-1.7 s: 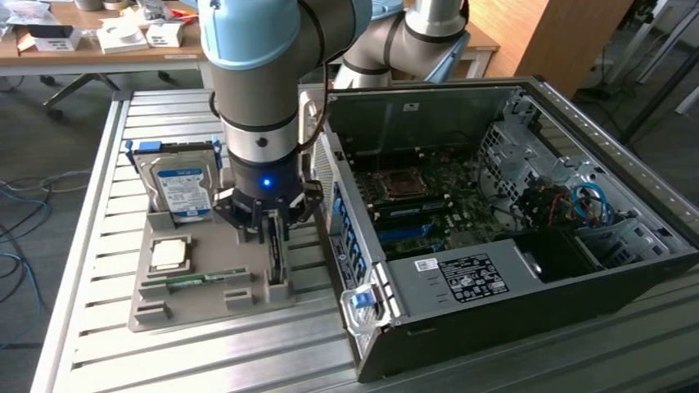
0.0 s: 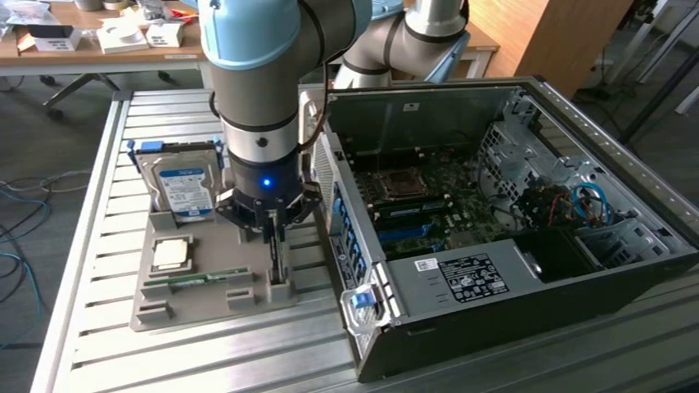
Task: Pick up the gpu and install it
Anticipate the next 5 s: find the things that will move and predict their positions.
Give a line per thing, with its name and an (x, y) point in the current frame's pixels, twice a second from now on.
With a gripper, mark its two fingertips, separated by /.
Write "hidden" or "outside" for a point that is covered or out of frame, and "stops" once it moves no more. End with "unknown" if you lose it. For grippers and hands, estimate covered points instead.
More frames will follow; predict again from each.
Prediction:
graphics card: (275, 245) (275, 245) (275, 245) (275, 245) (275, 244) (275, 242) (275, 240) (275, 234) (274, 228) (274, 220) (274, 212)
gripper: (283, 237)/(271, 238) (283, 237)/(271, 238) (283, 237)/(271, 238) (283, 237)/(271, 238) (283, 236)/(271, 237) (283, 234)/(271, 235) (282, 231)/(271, 233) (282, 227)/(270, 229) (282, 221)/(270, 223) (282, 214)/(270, 216) (282, 207)/(270, 208)

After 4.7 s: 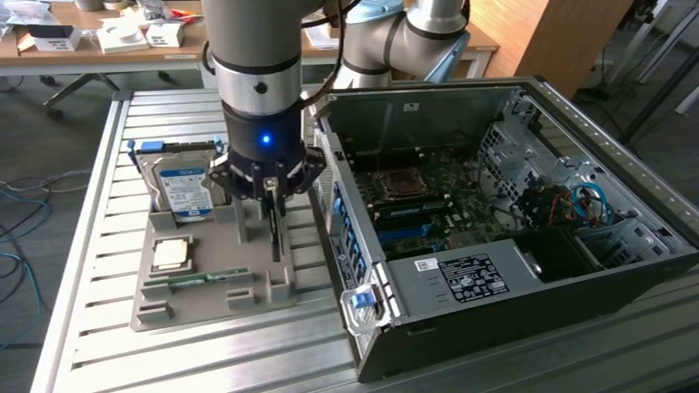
graphics card: (274, 217) (274, 209) (275, 200) (275, 192) (275, 183) (275, 174) (275, 163) (274, 152) (274, 145) (274, 137) (274, 132)
gripper: (282, 211)/(270, 213) (282, 204)/(269, 205) (283, 196)/(269, 197) (283, 187)/(269, 188) (283, 177)/(269, 179) (282, 167)/(268, 169) (282, 157)/(267, 158) (282, 148)/(267, 149) (282, 139)/(266, 140) (281, 132)/(266, 133) (281, 127)/(265, 128)

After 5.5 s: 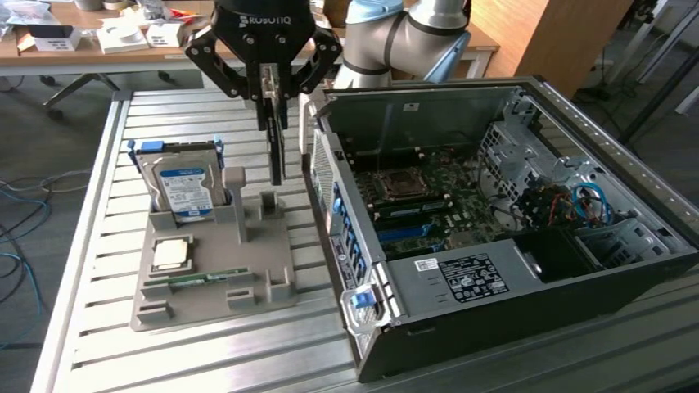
graphics card: (274, 131) (278, 130) (293, 128) (314, 127) (339, 124) (359, 123) (380, 121) (401, 120) (419, 118) (436, 116) (451, 115)
gripper: (281, 127)/(265, 128) (286, 126)/(271, 127) (298, 125)/(283, 126) (311, 123)/(296, 124) (334, 121)/(320, 122) (371, 117)/(357, 118) (389, 116)/(376, 116) (407, 114)/(394, 115) (425, 112)/(411, 113) (441, 111)/(429, 112) (457, 109)/(445, 110)

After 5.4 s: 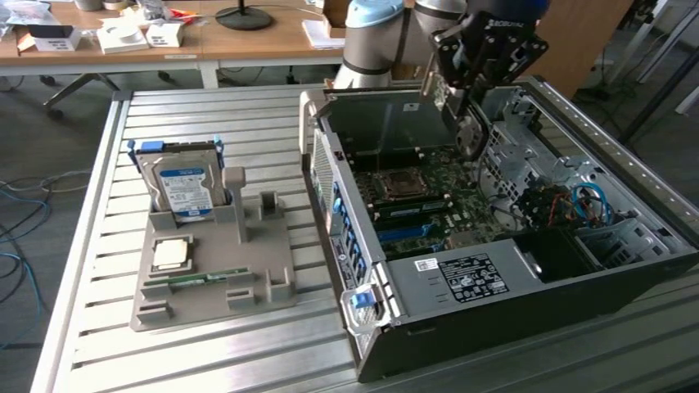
graphics card: (462, 114) (474, 112) (482, 111) (484, 111) (487, 111) (487, 113) (486, 115) (486, 117) (486, 120) (485, 123) (483, 128)
gripper: (469, 108)/(457, 109) (481, 107)/(469, 108) (491, 106)/(480, 107) (494, 106)/(482, 106) (495, 105)/(484, 106) (494, 108)/(483, 109) (492, 113)/(481, 114) (493, 113)/(482, 115) (496, 113)/(485, 114) (494, 117)/(483, 118) (493, 122)/(482, 124)

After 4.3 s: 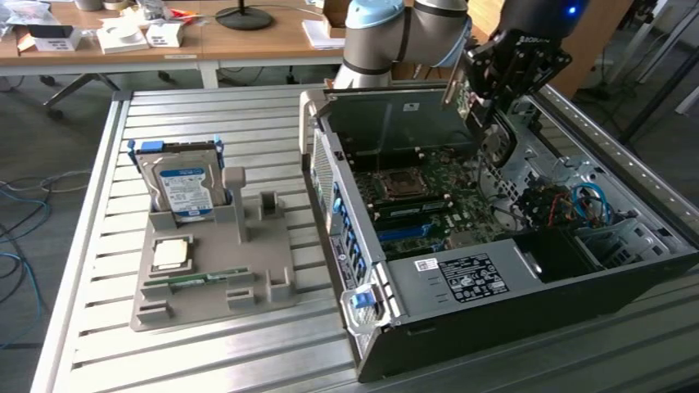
graphics card: (486, 121) (484, 126) (482, 130) (481, 133) (481, 133) (480, 133) (479, 133) stops
gripper: (495, 115)/(484, 116) (493, 120)/(482, 121) (492, 125)/(481, 126) (491, 128)/(480, 129) stops

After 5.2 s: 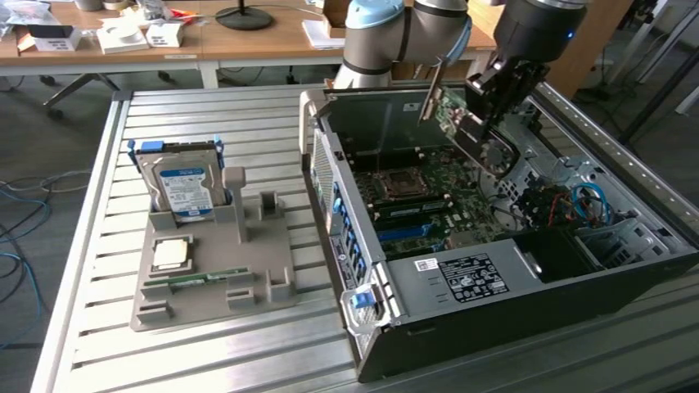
graphics card: (473, 133) (471, 133) (468, 134) (466, 134) (465, 135) (463, 135) (462, 137) (461, 138) stops

